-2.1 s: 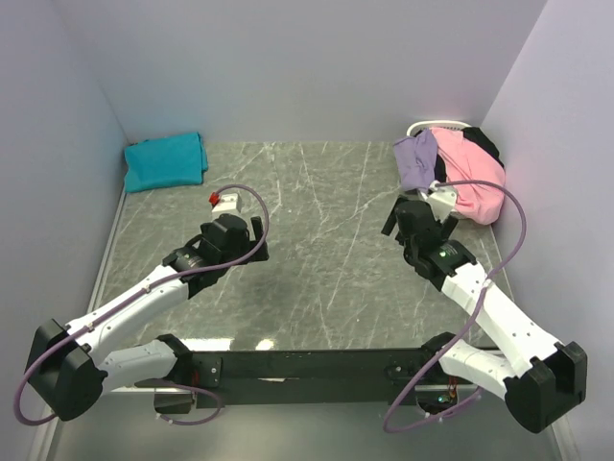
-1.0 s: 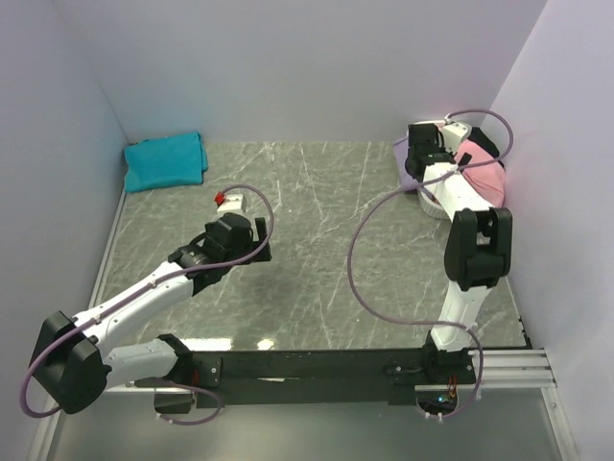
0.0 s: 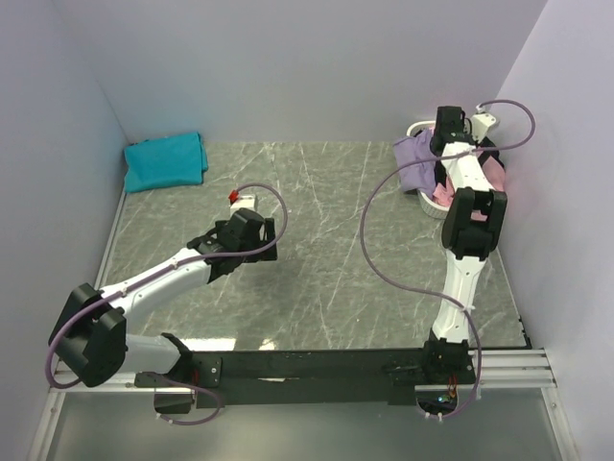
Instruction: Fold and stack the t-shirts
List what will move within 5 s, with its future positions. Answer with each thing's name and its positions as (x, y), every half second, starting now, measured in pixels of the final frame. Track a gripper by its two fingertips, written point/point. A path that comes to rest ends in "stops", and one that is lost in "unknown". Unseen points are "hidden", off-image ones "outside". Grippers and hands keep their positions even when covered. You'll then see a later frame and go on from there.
pink t-shirt: (464, 172) (462, 172) (459, 174) (439, 162) (424, 153) (431, 161) (443, 172) (439, 174) (420, 169) (369, 157) (309, 242)
robot's left gripper: (240, 249)/(272, 248) (244, 248)/(276, 247) (245, 247)/(277, 246) (248, 242)/(280, 240) (247, 240)/(279, 237) (249, 244)/(281, 241) (254, 248)/(285, 246) (260, 248)/(291, 247) (261, 244)/(292, 242) (252, 238)/(283, 233) (210, 231)/(239, 217)
robot's right gripper: (459, 154)/(480, 171) (473, 162)/(483, 171) (459, 163)/(459, 163) (448, 126)/(448, 126) (446, 116)/(446, 116) (441, 114)/(441, 114) (464, 155)/(468, 158) (457, 158)/(457, 158) (436, 130)/(436, 130) (368, 106)/(368, 106) (311, 220)/(311, 220)

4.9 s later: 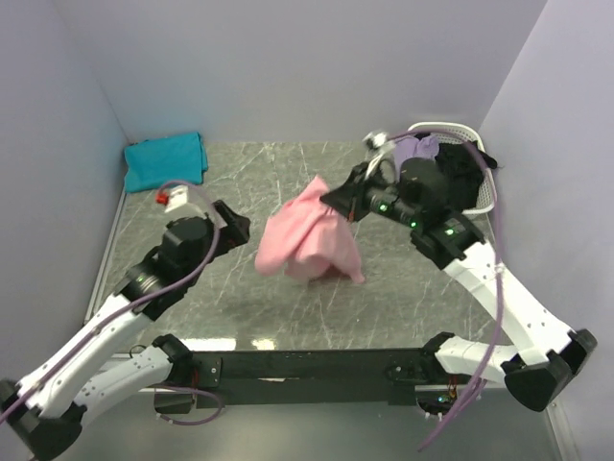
pink t-shirt: (309, 237) (311, 259) (318, 246) (319, 244) (319, 244) (315, 243) (311, 244) (306, 181) (336, 218) (299, 253) (345, 265)
robot's left gripper: (217, 231)/(248, 219) (213, 233)/(244, 220) (215, 234)/(246, 222) (236, 238)/(267, 229) (233, 246)/(263, 231) (218, 243)/(246, 225) (207, 245)/(235, 225) (195, 247)/(221, 224) (193, 247)/(220, 225) (185, 248)/(211, 224) (194, 245)/(221, 223)
robot's right gripper: (321, 196)/(321, 196) (305, 216)/(305, 216) (316, 201)/(344, 197) (347, 201)/(378, 201) (316, 247)/(345, 236) (295, 244)/(321, 229) (311, 206)/(311, 206) (329, 113)/(329, 113) (333, 156)/(333, 156) (306, 198)/(306, 198) (363, 234)/(395, 232)

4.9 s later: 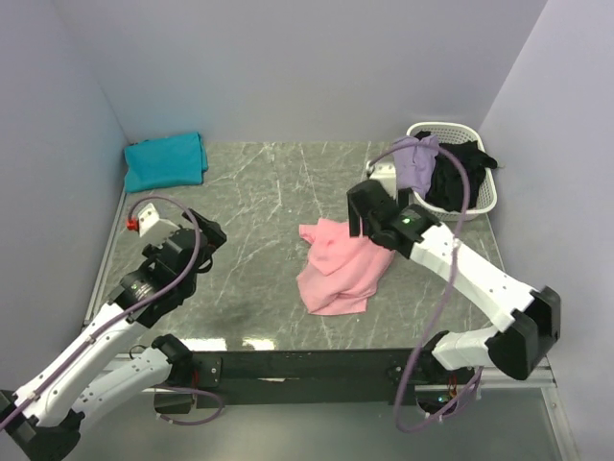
pink t-shirt: (344, 265) (346, 265) (348, 265) (350, 265) (304, 247) (288, 255) (290, 266) stops
robot's left gripper: (189, 247)/(216, 223) (203, 245)/(230, 224) (200, 244)/(227, 223) (199, 245)/(226, 223) (195, 245)/(222, 223) (188, 249)/(215, 225) (202, 242)/(231, 224) (247, 242)/(278, 235) (265, 226)/(294, 222) (298, 207)/(325, 206) (298, 222)/(325, 221)
robot's right gripper: (361, 222)/(393, 220) (314, 242)/(346, 234) (300, 255)/(327, 242) (327, 248)/(327, 248) (301, 204)/(301, 204) (343, 184)/(360, 184) (351, 239)/(373, 239) (328, 285)/(346, 285) (316, 295)/(335, 295) (314, 294)/(333, 293) (311, 291)/(330, 290)

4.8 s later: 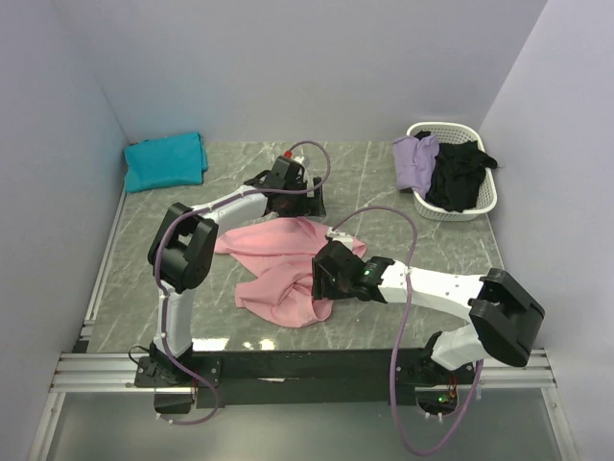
pink t-shirt: (291, 268) (292, 266) (294, 264) (295, 262) (305, 269) (305, 268) (305, 268) (305, 268) (304, 267) (303, 264) (310, 260)
robot's left gripper: (298, 216)/(325, 214) (300, 228)/(324, 228) (302, 217)/(302, 217) (239, 204)/(239, 204) (193, 237)/(193, 237) (164, 248)/(195, 228) (180, 247)/(210, 230) (180, 247)/(210, 229) (171, 248)/(202, 230) (175, 234)/(206, 216) (228, 217)/(249, 200)
robot's right gripper: (313, 292)/(332, 291) (315, 291)/(326, 290) (339, 285)/(339, 285) (378, 266)/(378, 266) (399, 249)/(399, 249) (394, 238)/(418, 244) (364, 258)/(388, 265) (347, 269)/(368, 276) (355, 270)/(355, 270) (352, 227)/(352, 227) (345, 207)/(345, 207)

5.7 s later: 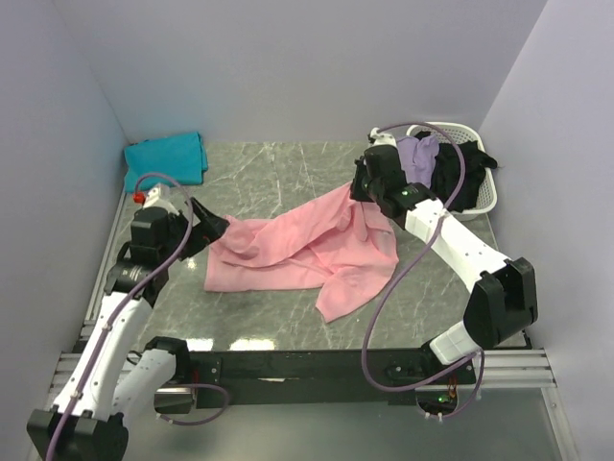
pink t-shirt: (314, 252) (317, 250) (317, 250) (317, 250) (317, 250) (317, 251) (317, 251) (317, 251) (329, 242) (307, 236) (290, 252)
robot's left gripper: (202, 238)/(227, 222) (220, 273)/(244, 254) (221, 265)/(244, 245) (221, 262)/(241, 246) (224, 264)/(241, 250) (229, 264)/(238, 257) (227, 257)/(235, 251) (230, 251)/(230, 251) (205, 210)/(205, 210) (164, 197)/(164, 197) (116, 182)/(116, 182)
robot's right gripper: (353, 187)/(353, 187) (351, 188)/(351, 188) (349, 190)/(349, 190) (350, 194)/(350, 194) (350, 194)/(350, 194) (350, 194)/(350, 194) (350, 194)/(350, 194) (353, 197)/(353, 197) (384, 188)/(384, 188) (396, 198)/(396, 198) (400, 205)/(400, 205)

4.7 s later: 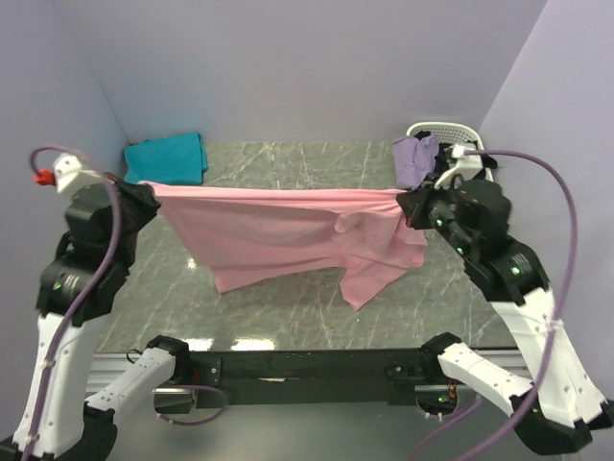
pink t-shirt: (297, 234) (286, 261) (274, 288) (283, 280) (303, 249) (308, 241) (308, 241) (308, 241) (308, 240) (306, 232) (301, 212)
robot's left gripper: (147, 186)/(147, 186) (112, 184)/(112, 184) (109, 195)/(109, 195) (192, 199)/(192, 199) (207, 188)/(207, 188) (197, 179)/(216, 167) (208, 179)/(226, 168) (215, 188)/(232, 179) (221, 183)/(221, 183) (216, 179)/(216, 179) (200, 140)/(202, 139)
robot's right gripper: (400, 194)/(400, 194) (389, 227)/(389, 227) (383, 243)/(383, 243) (341, 215)/(341, 215) (351, 180)/(351, 180) (351, 177)/(376, 183) (345, 190)/(369, 197) (343, 200)/(363, 206) (353, 199)/(353, 199) (356, 175)/(356, 175) (365, 126)/(365, 126)

